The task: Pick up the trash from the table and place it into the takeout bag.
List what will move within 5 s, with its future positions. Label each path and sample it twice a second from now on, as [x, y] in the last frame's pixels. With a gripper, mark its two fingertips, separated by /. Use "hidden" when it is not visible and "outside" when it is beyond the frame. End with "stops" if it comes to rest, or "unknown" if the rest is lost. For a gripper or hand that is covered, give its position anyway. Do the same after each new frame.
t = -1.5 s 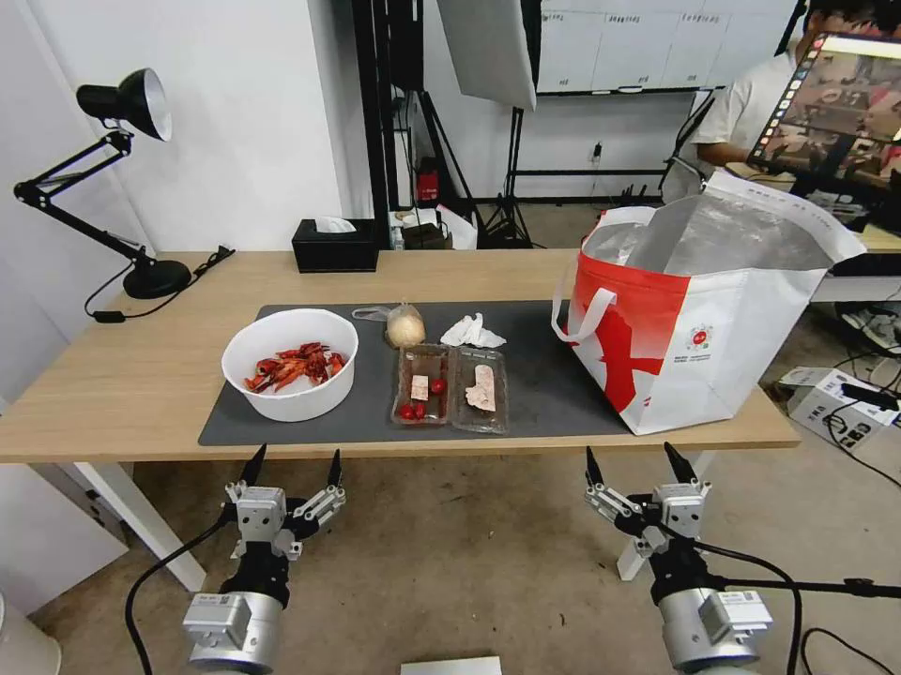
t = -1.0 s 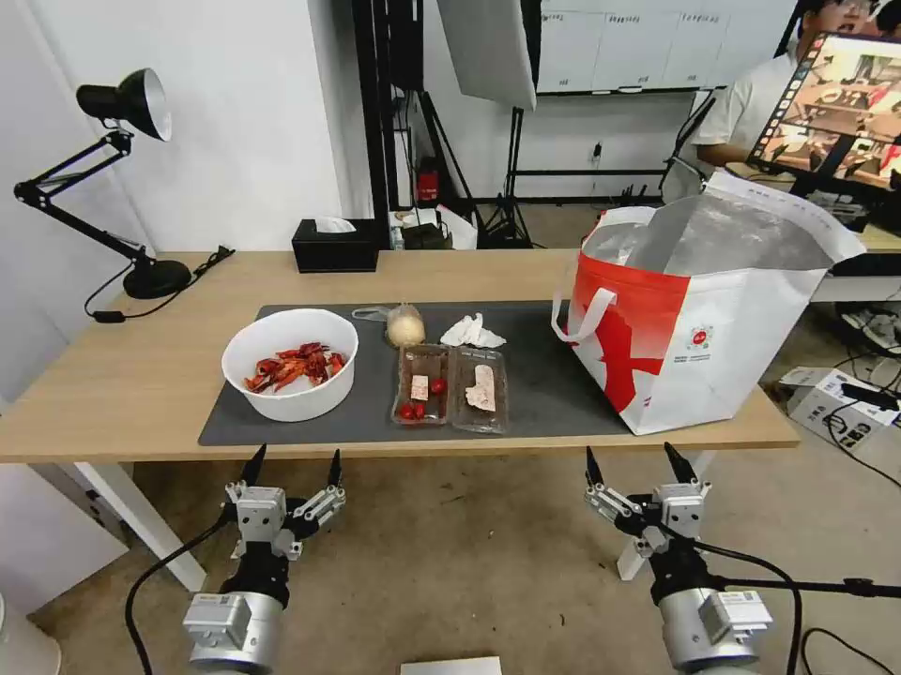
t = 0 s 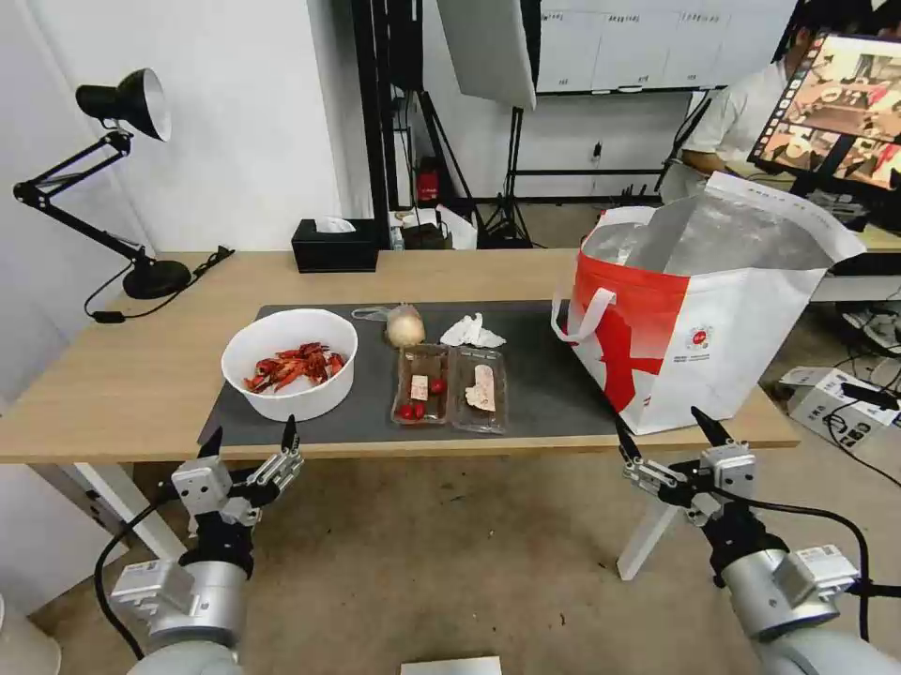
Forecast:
robot's left gripper: [219, 434]/[293, 418] [229, 440]/[302, 424] [240, 449]/[312, 435] [257, 437]/[328, 431] [252, 440]/[322, 440] [246, 449]/[314, 448] stops
robot's right gripper: [696, 413]/[619, 426] [684, 419]/[610, 432] [656, 435]/[589, 443] [580, 444]/[540, 427] [496, 437]/[479, 395] [470, 443]/[455, 395] [473, 439]/[458, 391] [472, 436]/[457, 388] [469, 435]/[455, 387] [473, 427]/[458, 380] [489, 411]/[469, 366]

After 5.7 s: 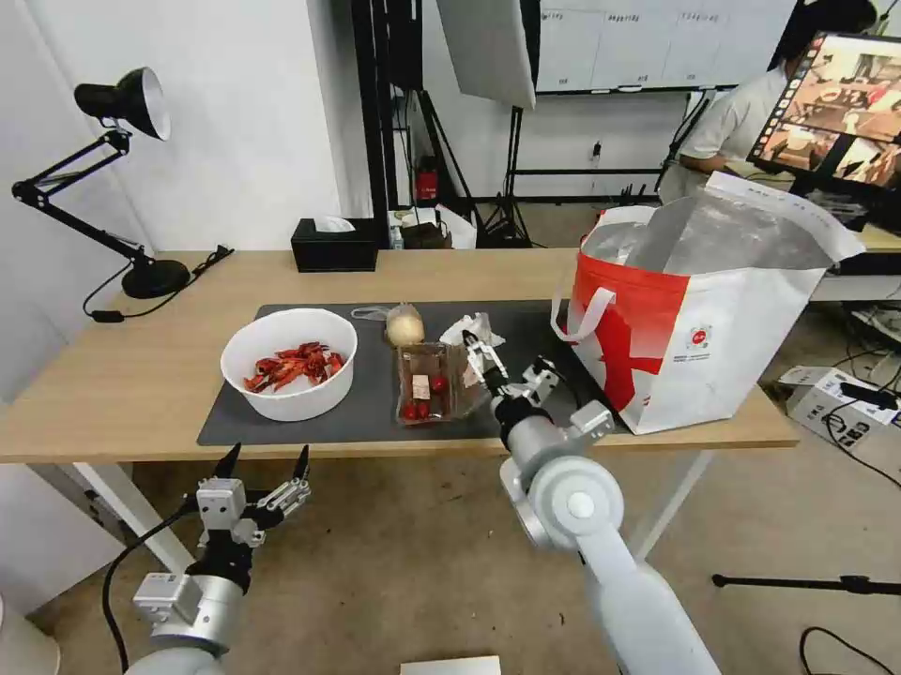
clear plastic clamshell food box: [442, 376] [424, 378] stops
robot's left gripper: [238, 448]/[308, 449] [227, 450]/[299, 450] [226, 451]/[297, 450] [223, 454]/[293, 453] [218, 454]/[289, 452] [219, 451]/[290, 448] [226, 450]/[297, 449] [296, 422]/[347, 412] [354, 418]/[390, 401] [361, 414]/[393, 390] [370, 408]/[403, 384]
robot's right gripper: [486, 377]/[464, 334] [424, 386]/[392, 346] [432, 365]/[400, 327] [436, 308]/[408, 319] [408, 341]/[407, 342] [415, 348]/[415, 348] [417, 349]/[417, 349] [408, 340]/[408, 340] [407, 346]/[407, 346] [401, 346]/[401, 346] [409, 343]/[409, 343]

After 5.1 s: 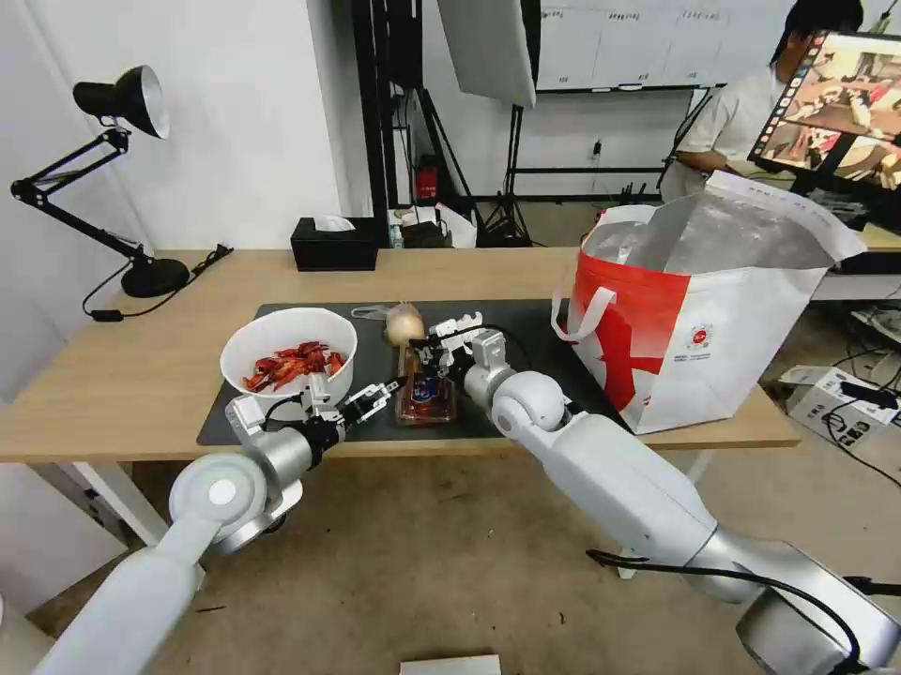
clear plastic clamshell food box: [424, 384] [424, 384] [424, 384] [424, 384] [424, 384] [425, 381] [422, 368] [409, 325] [423, 235] [504, 153] [631, 174]
robot's left gripper: [371, 405]/[404, 381] [380, 406]/[414, 381] [386, 407]/[421, 383] [391, 402]/[424, 377] [397, 401]/[428, 379] [407, 393]/[420, 384] [412, 385]/[412, 385] [399, 343]/[399, 343] [381, 240]/[381, 240] [497, 155]/[498, 154] [646, 172]/[647, 172]
robot's right gripper: [411, 343]/[410, 343] [417, 347]/[416, 347] [417, 348]/[417, 348] [418, 348]/[418, 348] [418, 347]/[418, 347] [417, 345]/[417, 345] [418, 336]/[418, 336] [469, 310]/[461, 312] [567, 364]/[527, 377] [618, 420]/[557, 439] [613, 443]/[551, 461]

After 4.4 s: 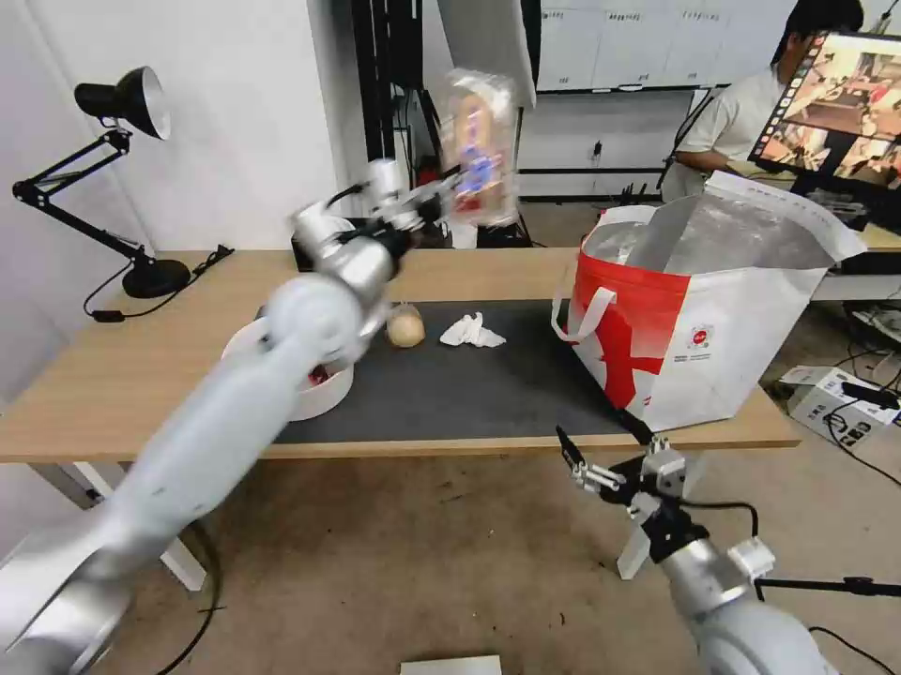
clear plastic clamshell food box: [479, 149] [605, 170] [689, 217] hidden hidden hidden hidden hidden hidden hidden hidden
robot's left gripper: [453, 172]/[453, 171] [631, 158]/[631, 158] [661, 201]/[661, 201] [663, 210]/[701, 225] [541, 209]/[603, 228] [416, 283]/[471, 305] [349, 350]/[407, 377] [284, 447]/[346, 463] [281, 450]/[343, 467] [271, 440]/[333, 456] [265, 442]/[328, 455]
robot's right gripper: [619, 408]/[560, 427] [613, 442]/[551, 460] [608, 445]/[546, 463] [606, 447]/[545, 462] [619, 442]/[555, 455] [610, 440]/[546, 454] [598, 457]/[535, 473] [594, 475]/[532, 494] [578, 444]/[517, 467] [508, 356]/[454, 376] [503, 318]/[451, 319]

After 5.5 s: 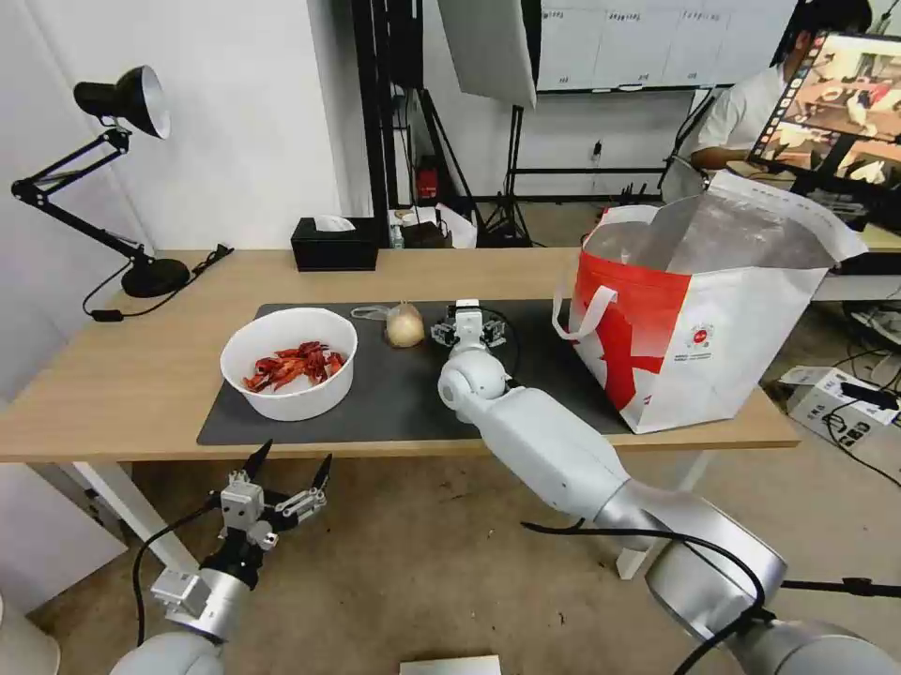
crumpled white tissue: [472, 332] [472, 332] [470, 320] [468, 308] [500, 238] [623, 178] [695, 182] hidden hidden hidden hidden
robot's left gripper: [269, 444]/[331, 457] [270, 446]/[332, 459] [272, 450]/[334, 464] [278, 454]/[339, 467] [277, 450]/[339, 462] [279, 445]/[341, 459] [292, 443]/[353, 458] [292, 444]/[354, 459] [291, 440]/[354, 455] [287, 441]/[351, 456] [283, 458]/[347, 473]
robot's right gripper: [494, 317]/[446, 320] [488, 324]/[442, 326] [478, 331]/[453, 332] [463, 318]/[462, 318] [480, 248]/[480, 248] [616, 163]/[616, 163] [704, 194]/[696, 194] [722, 192]/[670, 193] [664, 211]/[594, 214] [597, 309]/[539, 333] [609, 438]/[554, 462]

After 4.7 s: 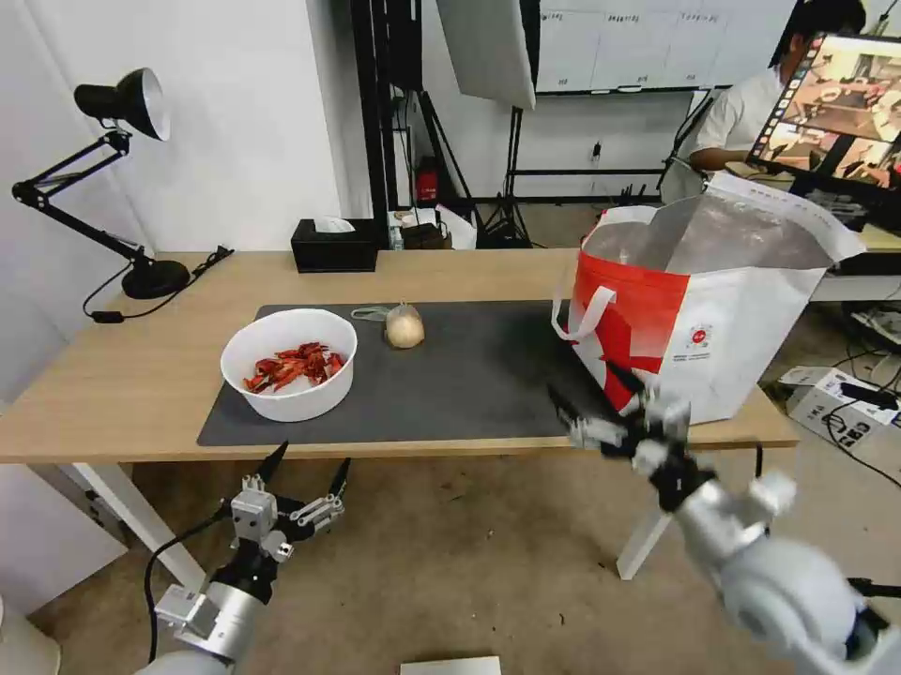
round bun in plastic wrap: [403, 326] [403, 326] [403, 326] [403, 326] [403, 326] [403, 326] [403, 326] [403, 326] [402, 323] [401, 315] [472, 267]
robot's left gripper: [285, 446]/[349, 460] [279, 469]/[342, 482] [279, 473]/[342, 487] [280, 475]/[343, 490] [278, 472]/[341, 486] [270, 468]/[334, 481] [264, 471]/[327, 482] stops
robot's right gripper: [606, 354]/[548, 379] [599, 462]/[544, 486] [596, 464]/[542, 487] [591, 463]/[537, 485] [581, 450]/[527, 473] [501, 353]/[450, 376] [431, 301]/[383, 315] [419, 309]/[375, 324] [424, 318]/[381, 333] [410, 326]/[390, 332] [468, 282]/[463, 284]

